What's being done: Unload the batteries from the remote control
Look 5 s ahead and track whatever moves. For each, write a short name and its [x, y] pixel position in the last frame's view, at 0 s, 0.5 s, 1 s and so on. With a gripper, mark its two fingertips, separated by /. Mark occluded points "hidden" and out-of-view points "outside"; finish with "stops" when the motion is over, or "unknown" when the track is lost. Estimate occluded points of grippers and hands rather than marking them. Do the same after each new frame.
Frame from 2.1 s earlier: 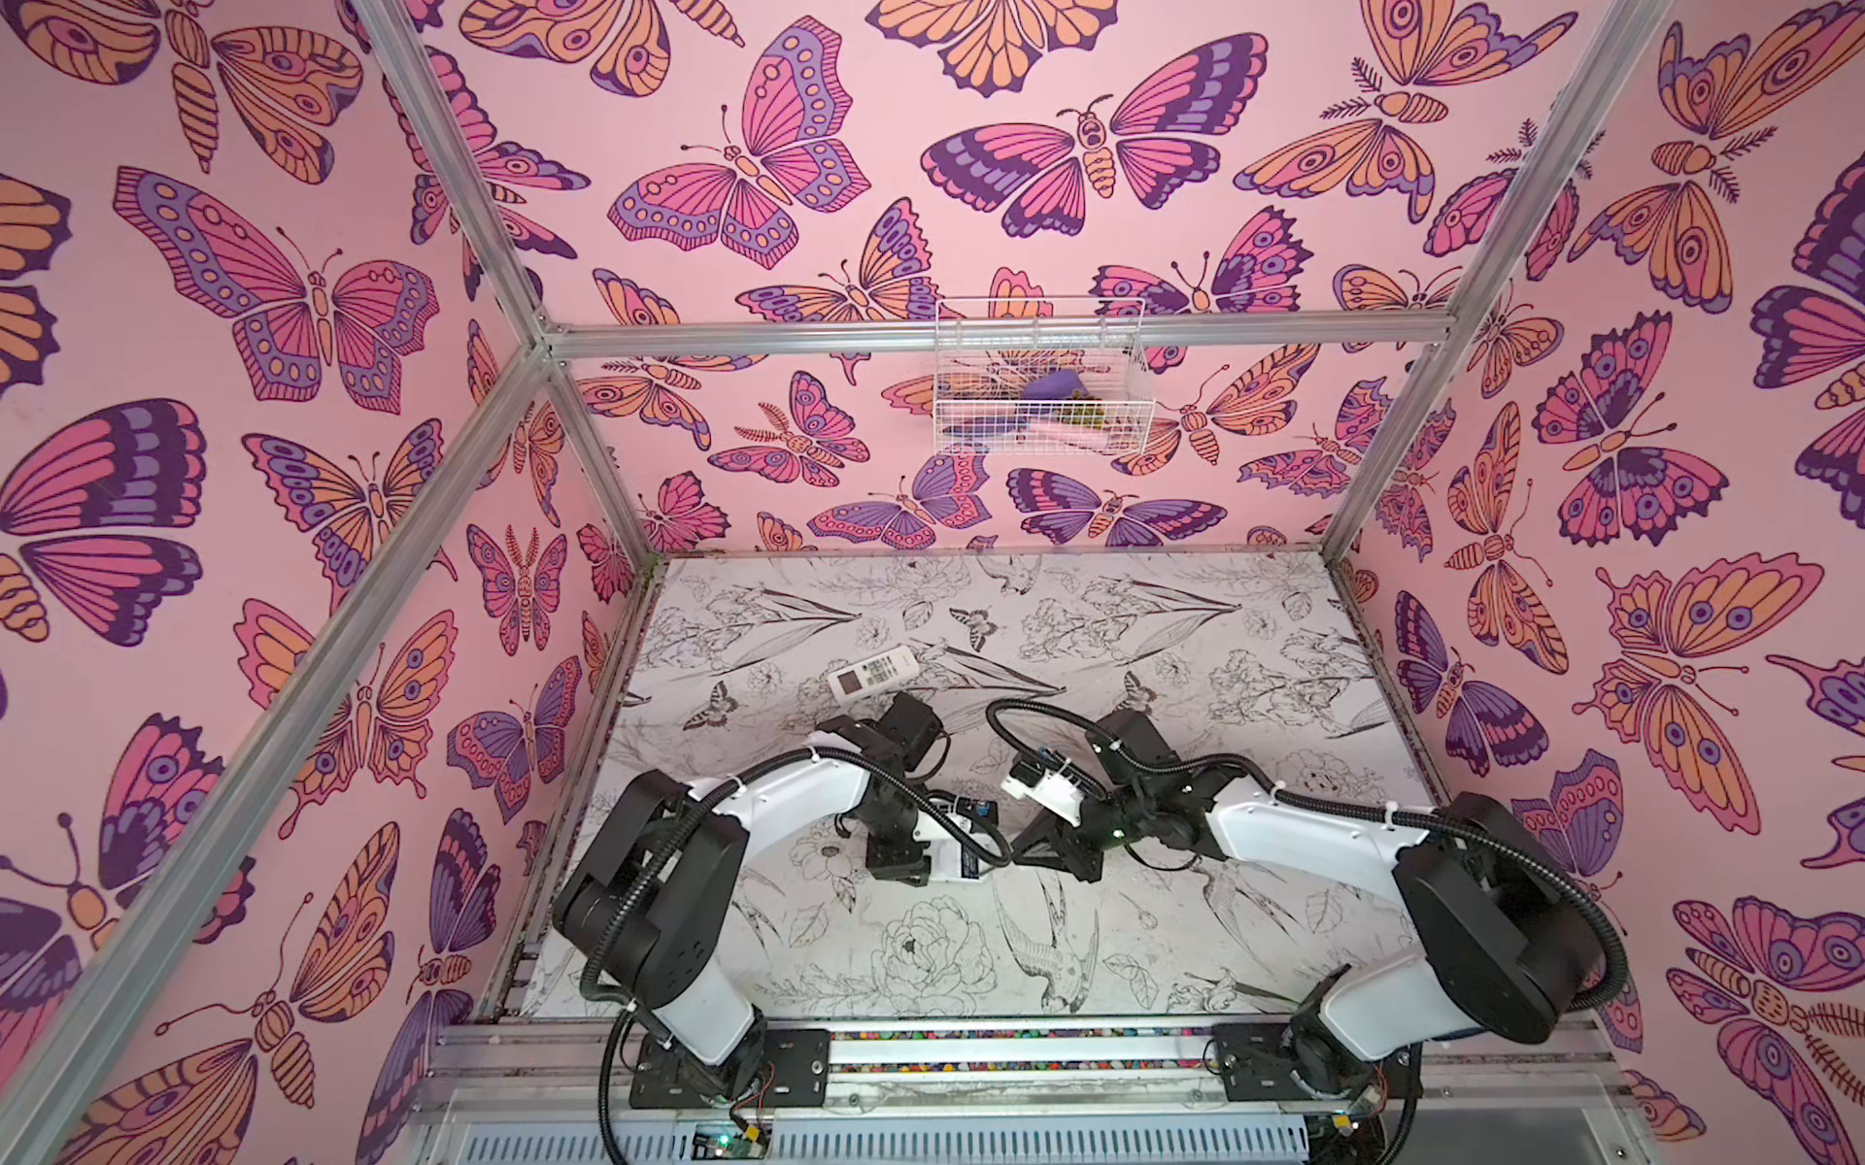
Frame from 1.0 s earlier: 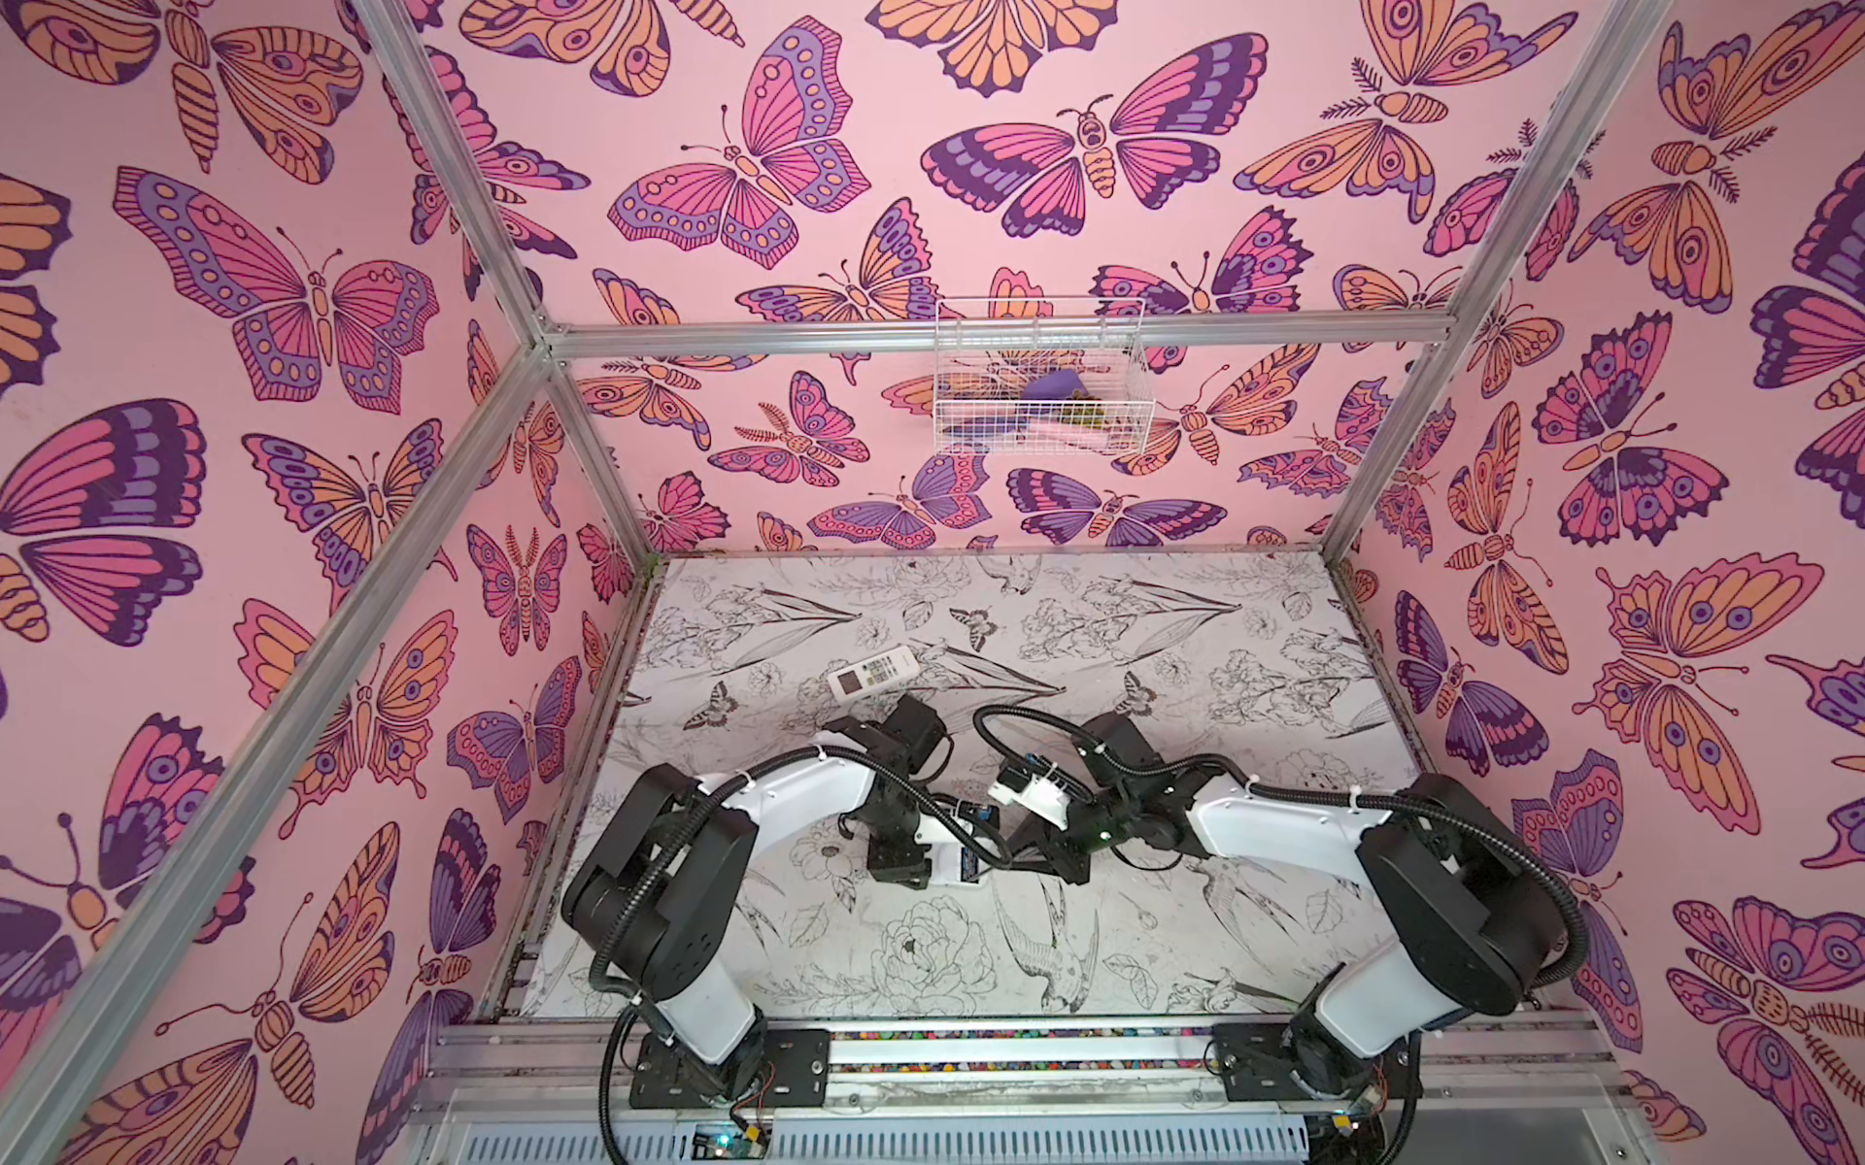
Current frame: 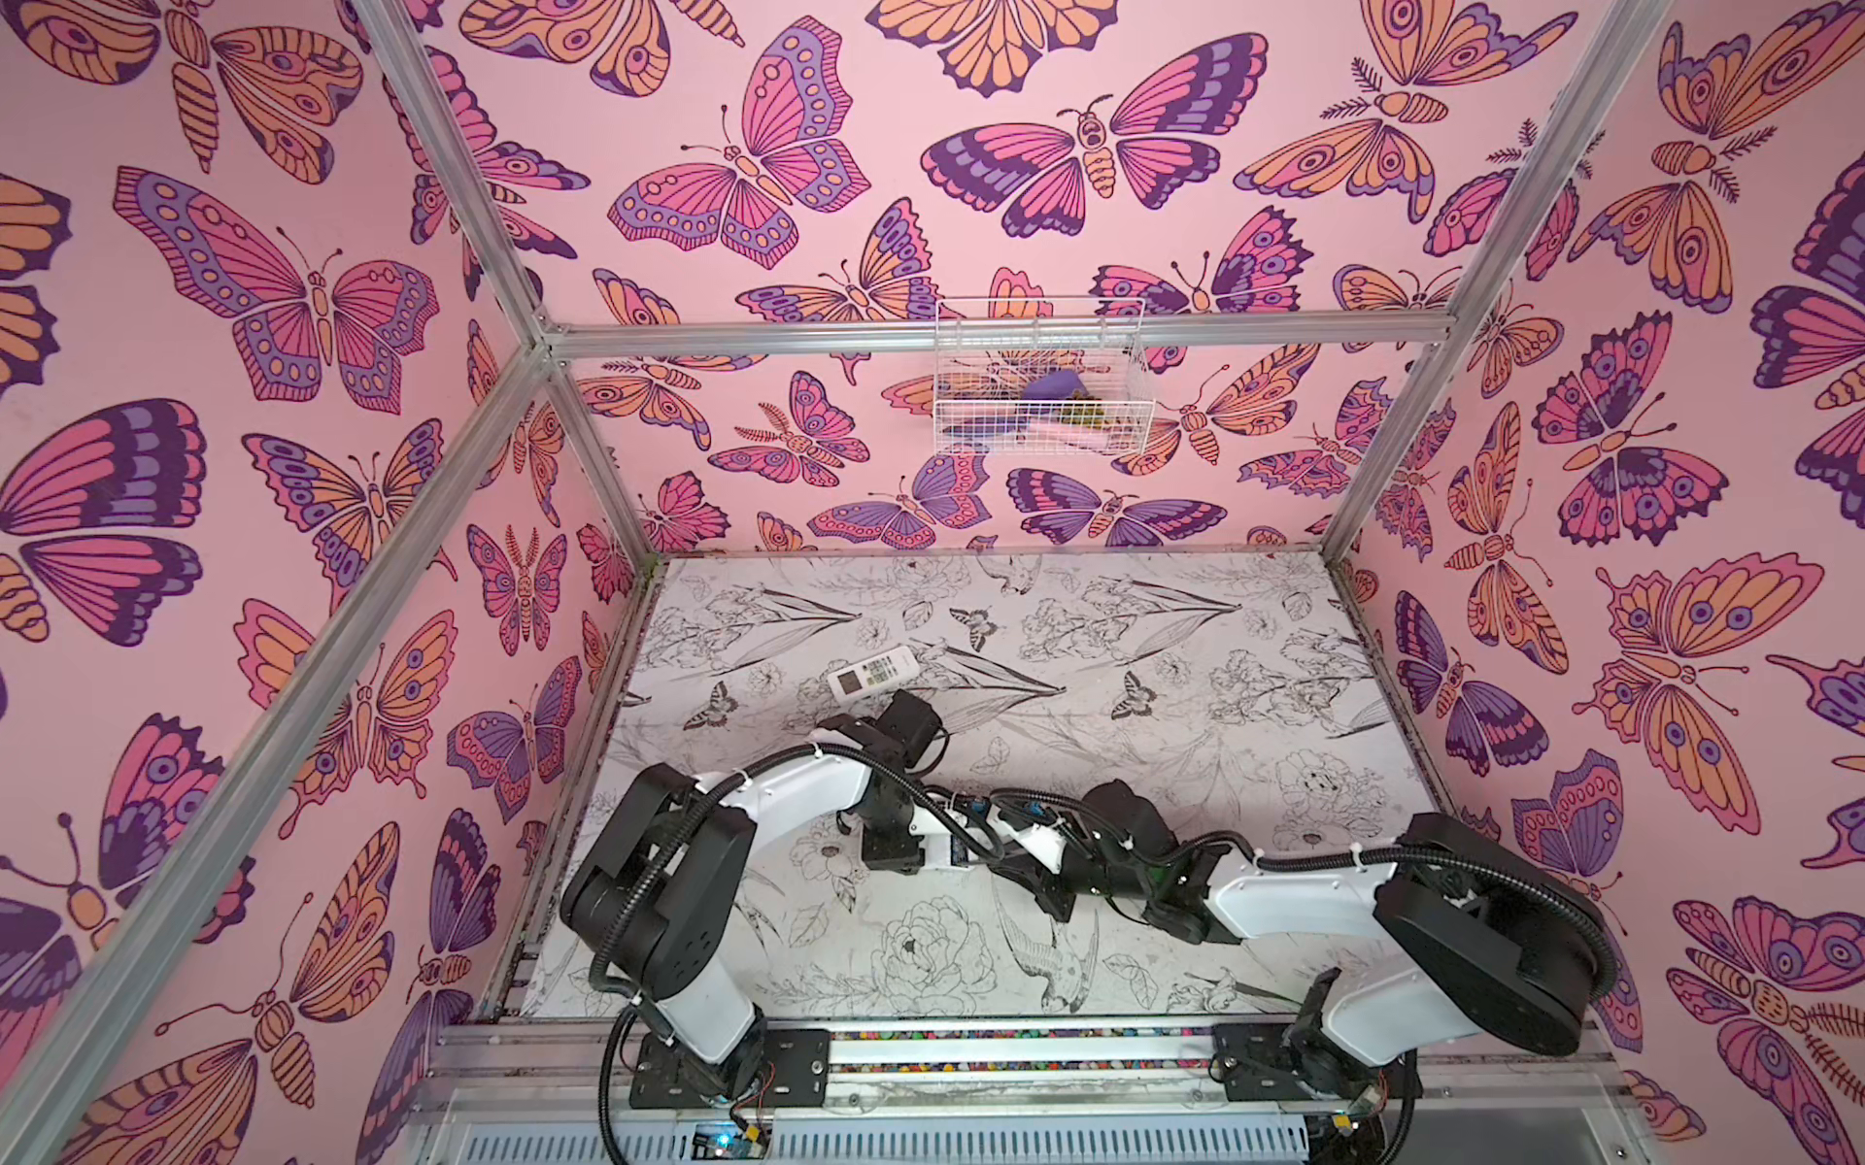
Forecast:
white remote control with open battery bay: [927, 848] [930, 838] [932, 833] [938, 824] [944, 792] [954, 764] [983, 727] [990, 720] [1002, 705] [1020, 655] [968, 676]
clear-handled screwdriver: hidden hidden hidden [1005, 813] [1035, 810] [1042, 774] [1056, 744] [1034, 735] [1055, 737] [1096, 638] [1094, 711]
left gripper: [921, 868]/[927, 833] [928, 857]/[930, 822] [932, 850]/[932, 815] [938, 845]/[938, 810] [941, 810]/[941, 775] [954, 781]/[949, 746] [977, 745]/[976, 704] [984, 743]/[986, 702] [994, 731]/[1005, 687] [1008, 679]/[1023, 641] [971, 701]/[965, 670]
right gripper: [991, 853]/[988, 865] [998, 844]/[995, 856] [1005, 839]/[1002, 850] [1020, 815]/[1017, 827] [1049, 813]/[1046, 824] [1057, 774]/[1054, 786] [1071, 744]/[1071, 756] [1047, 735]/[1047, 747] [1069, 737]/[1069, 749] [1107, 635]/[1110, 647] [1106, 703]/[1109, 715]

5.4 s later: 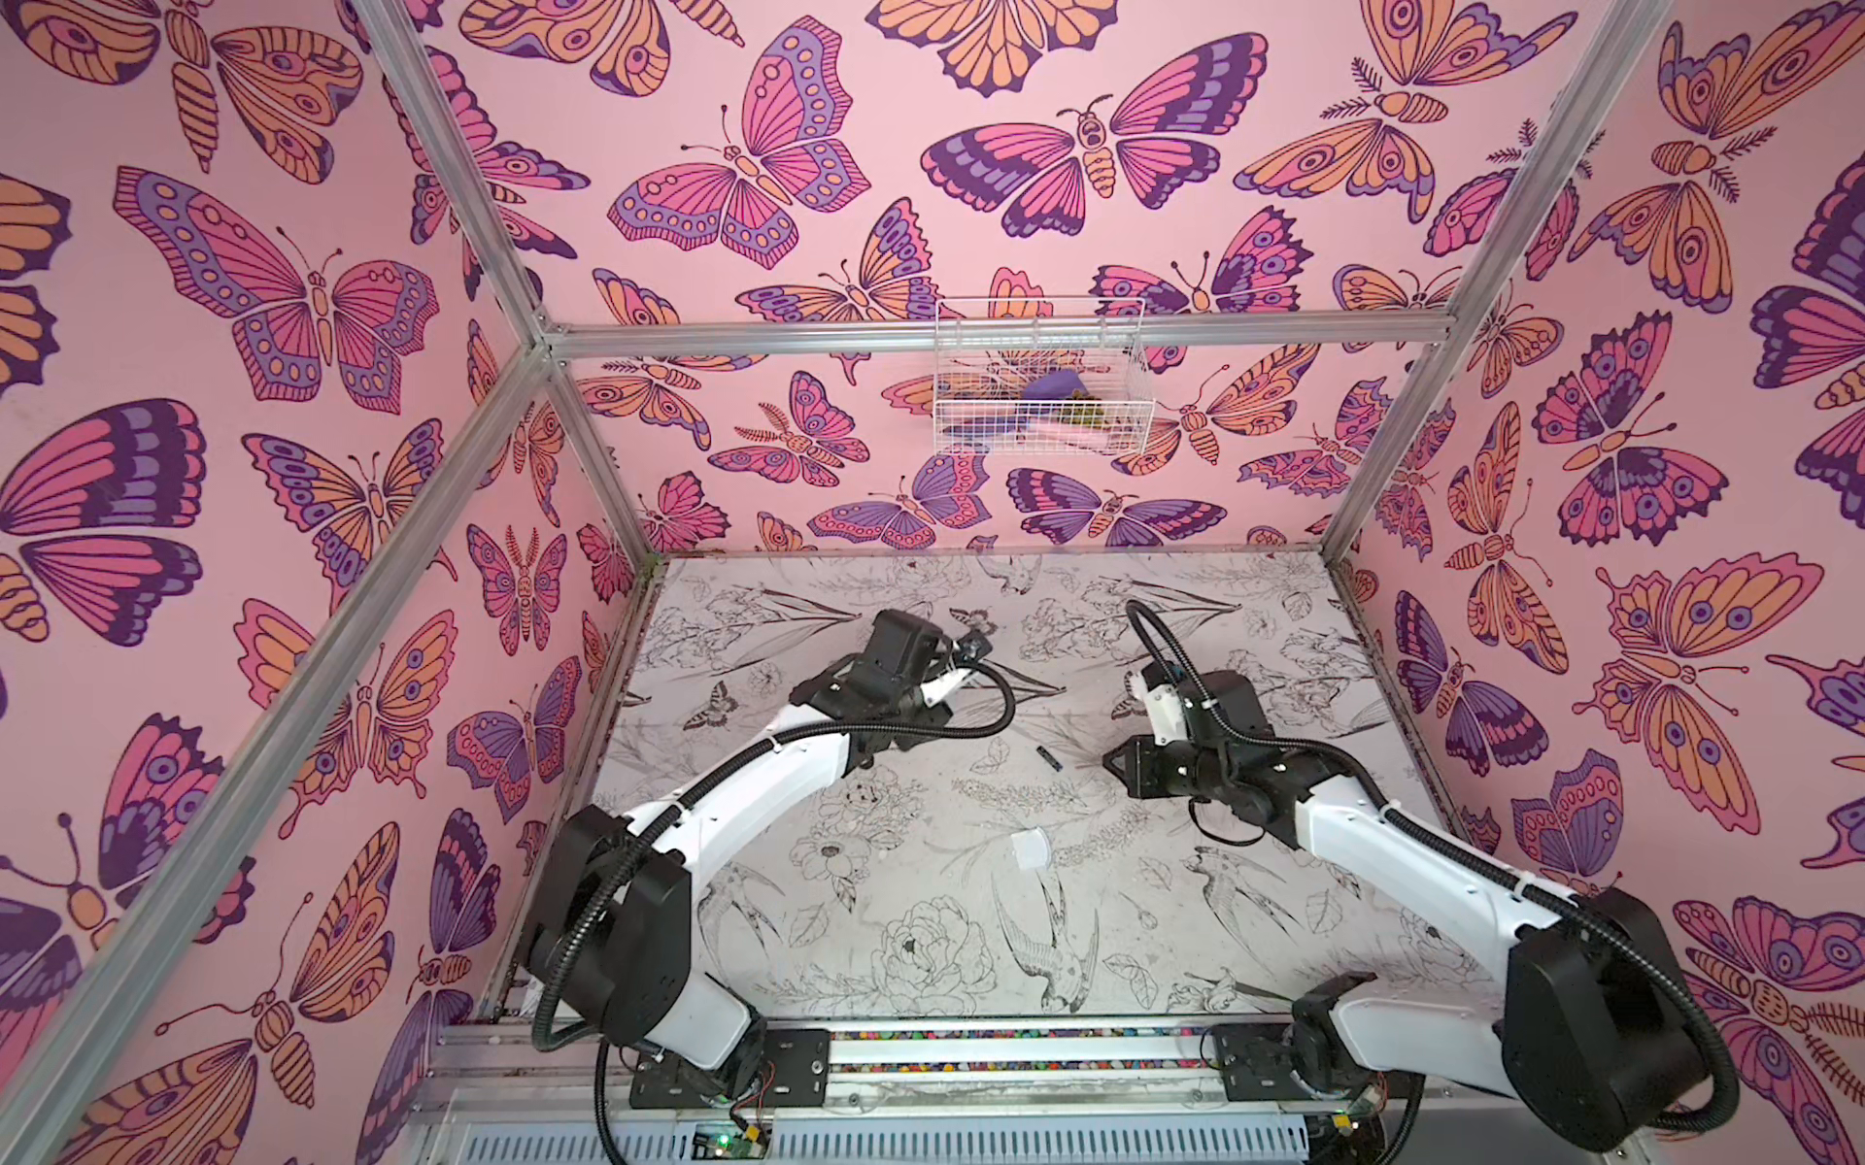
white remote control with open battery bay: [927, 693] [912, 807] [924, 815] [928, 814] [925, 813] [921, 824] stops
clear-handled screwdriver: [1093, 769] [1054, 794] [1024, 799] [988, 786] [940, 780] [939, 795] [923, 817] stops
left gripper: [941, 719]/[918, 693] [926, 827]/[895, 808] [939, 832]/[906, 817] [935, 809]/[935, 779] [884, 797]/[916, 763] [864, 831]/[878, 799] [863, 848]/[871, 814] stops
right gripper: [1104, 757]/[1107, 769] [1062, 782]/[1065, 794] [1033, 789]/[1036, 801] [997, 775]/[1000, 787] [949, 768]/[952, 780] [948, 783]/[951, 795] [931, 807]/[937, 819] stops

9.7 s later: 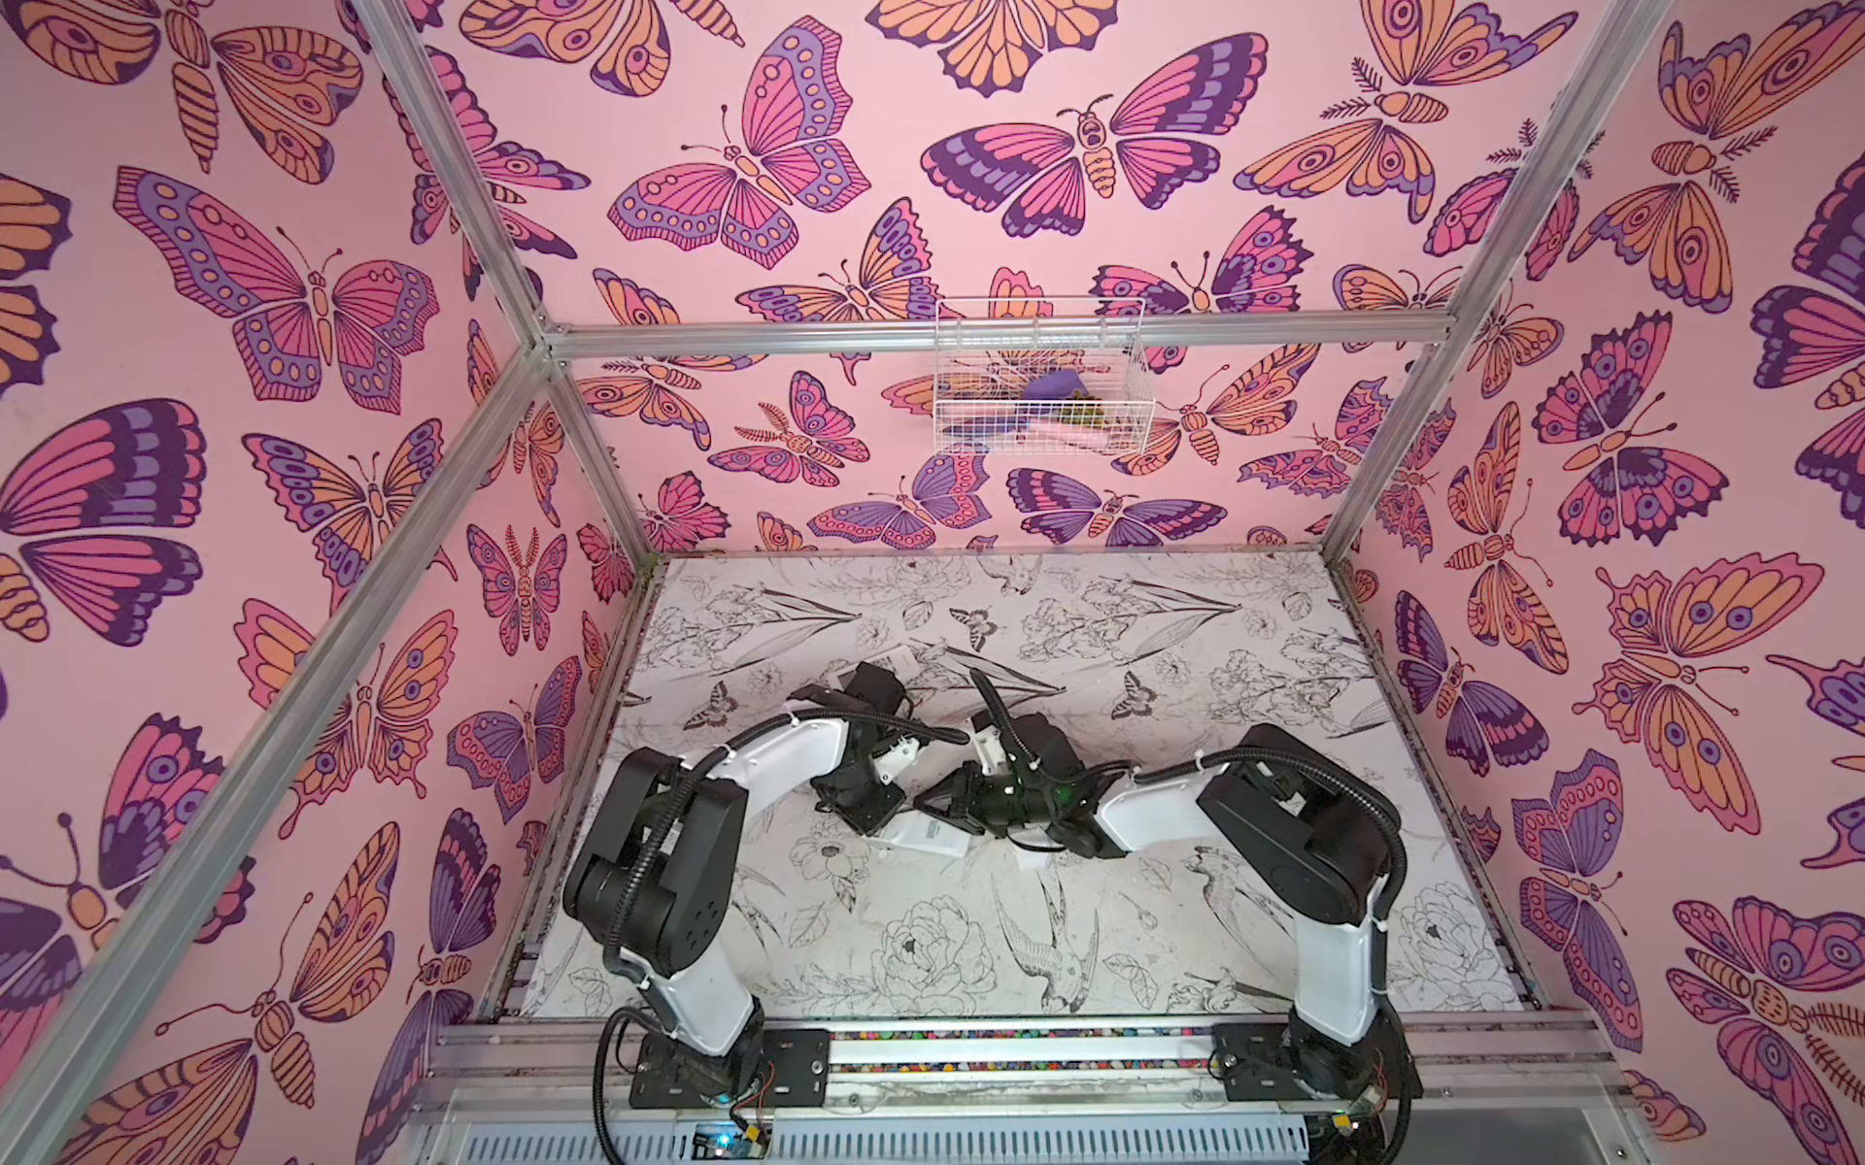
white remote control with open battery bay: [921, 833] [921, 842] [918, 842] [918, 842] [918, 842] [918, 842] [918, 842] [918, 842] [918, 842] [888, 815] [825, 791]
clear-handled screwdriver: [903, 810] [938, 813] [1052, 766] [1180, 766] [1189, 786] [1194, 789] [1197, 792] [1192, 781] [1192, 781] [1204, 775] [1214, 770]
left gripper: [868, 833]/[898, 804] [877, 836]/[909, 807] [912, 778]/[947, 746] [982, 783]/[1023, 763] [1014, 792]/[1032, 766] [1017, 787]/[1034, 761] [987, 808]/[1005, 782] [920, 894]/[940, 857] [913, 884]/[931, 846] [891, 842]/[900, 804] [837, 810]/[828, 774]
right gripper: [912, 798]/[918, 810] [947, 801]/[953, 813] [1064, 757]/[1067, 769] [1189, 763]/[1192, 775] [1198, 783]/[1201, 795] [1203, 783]/[1206, 795] [1206, 786]/[1209, 798] [1201, 775]/[1204, 787] [1201, 775]/[1203, 786] [1213, 771]/[1216, 783] [1223, 767]/[1226, 779]

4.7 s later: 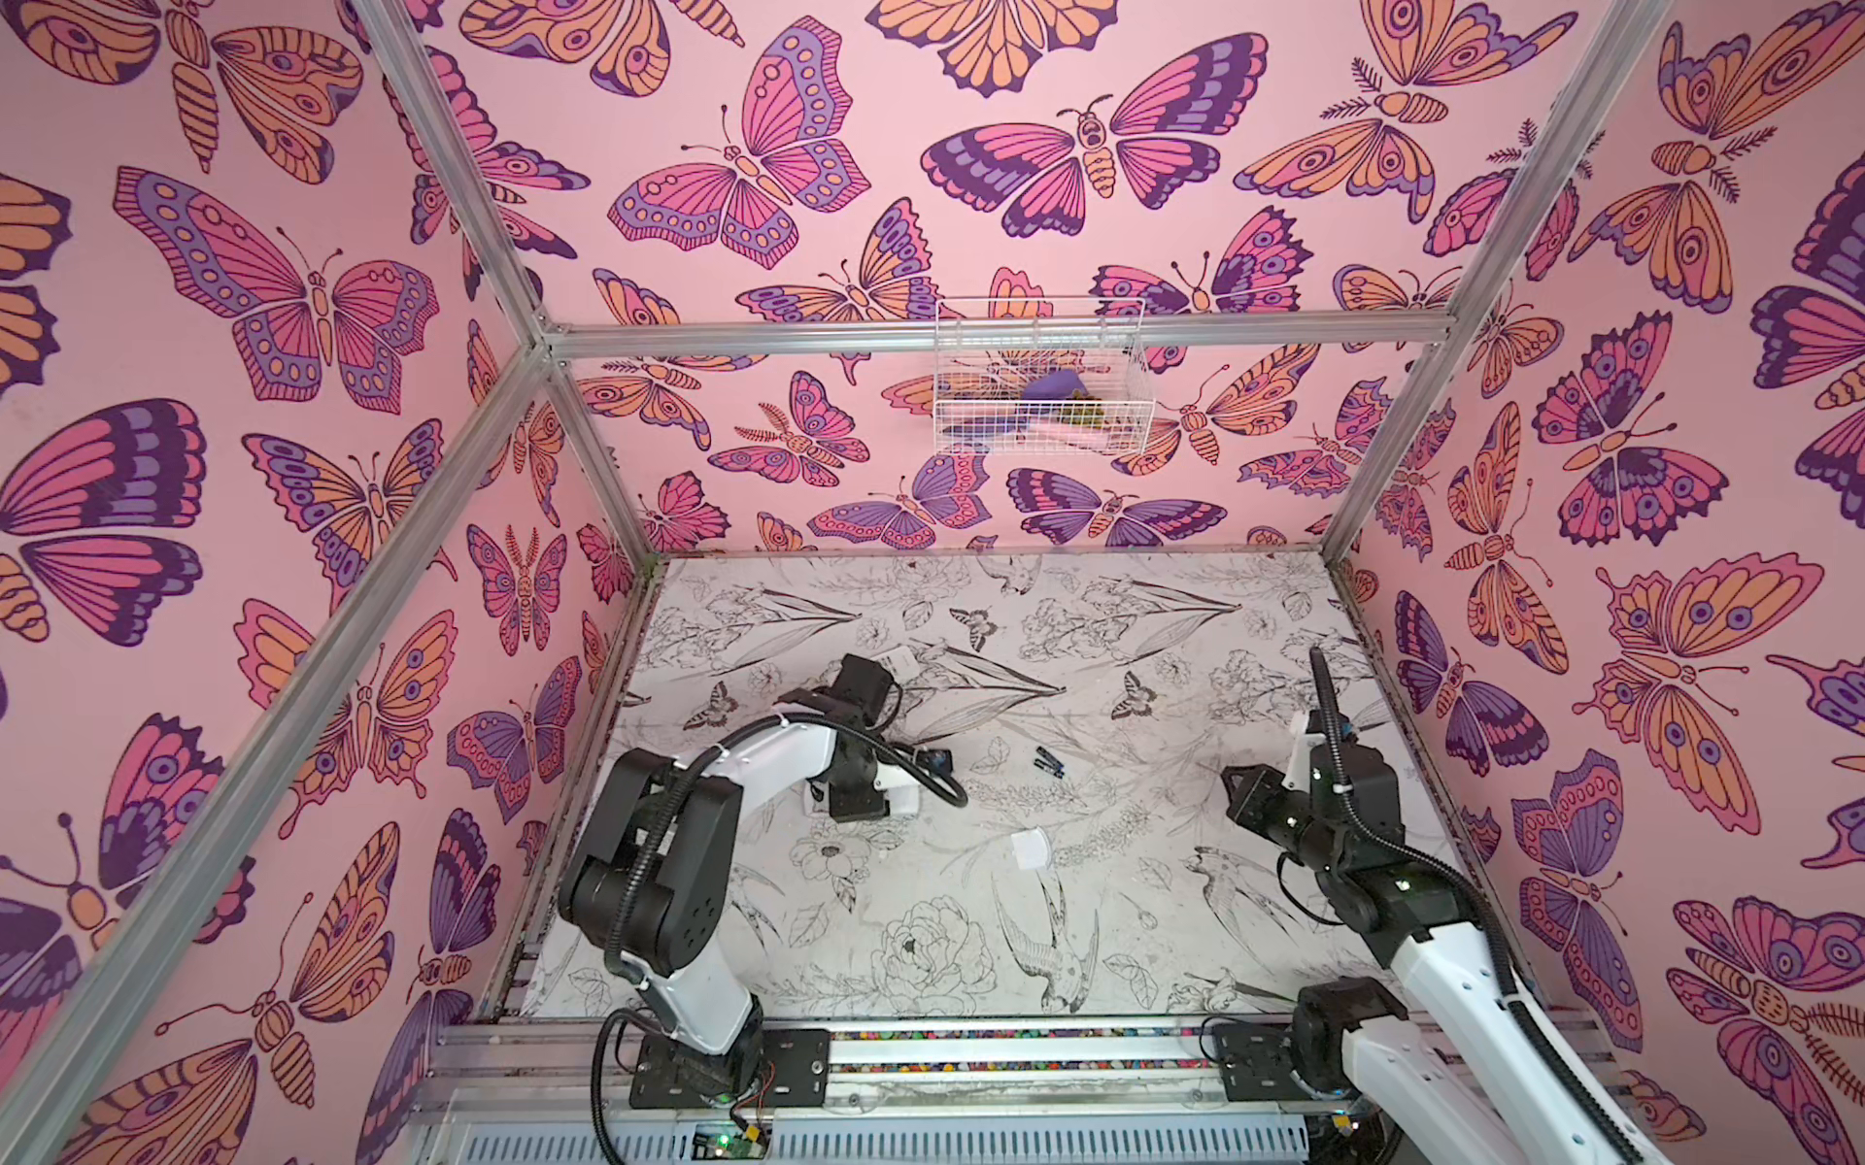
white remote control with open battery bay: [868, 798] [796, 786] [783, 792] stops
white remote control with display and buttons: [871, 673] [871, 673] [871, 673] [871, 673] [871, 673] [871, 673] [871, 673] [872, 673] [883, 680] [921, 710] [967, 762]
clear-handled screwdriver: [1212, 772] [1215, 769] [1207, 758] [1198, 745] [1190, 740] [1189, 750] [1189, 766] [1189, 766] [1189, 766] hidden [1189, 766]
left gripper: [877, 818]/[880, 781] [810, 804]/[793, 769] [807, 801]/[804, 765] [813, 787]/[836, 747] [831, 745]/[863, 714] [844, 722]/[867, 693] [852, 713]/[848, 673] [861, 702]/[849, 665] [871, 703]/[860, 668] [906, 736]/[895, 699] [947, 792]/[936, 751]
right gripper: [1221, 769]/[1224, 781] [1224, 766]/[1227, 778] [1214, 755]/[1216, 767] [1204, 741]/[1204, 752] [1193, 728]/[1192, 740] [1190, 735]/[1187, 748] [1195, 752]/[1193, 771] [1199, 745]/[1204, 778] [1164, 751]/[1187, 801] [1079, 781]/[1109, 839] [1028, 779]/[1036, 841]

